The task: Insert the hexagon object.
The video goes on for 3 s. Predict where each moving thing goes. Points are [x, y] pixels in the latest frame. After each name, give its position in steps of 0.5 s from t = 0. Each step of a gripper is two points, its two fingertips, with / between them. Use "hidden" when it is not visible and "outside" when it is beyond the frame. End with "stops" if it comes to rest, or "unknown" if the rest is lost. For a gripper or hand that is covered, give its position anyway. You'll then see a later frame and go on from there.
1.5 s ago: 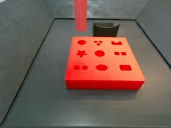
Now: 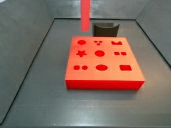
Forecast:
red hexagonal peg: [85, 9] [84, 18] [85, 20] [83, 23] [81, 23] [83, 24] [84, 26]
robot gripper: outside [80, 5]/[90, 3] [80, 7]/[91, 5] [78, 11]/[89, 9] [75, 11]/[86, 9] [78, 13]/[89, 11] [79, 16]/[89, 14]

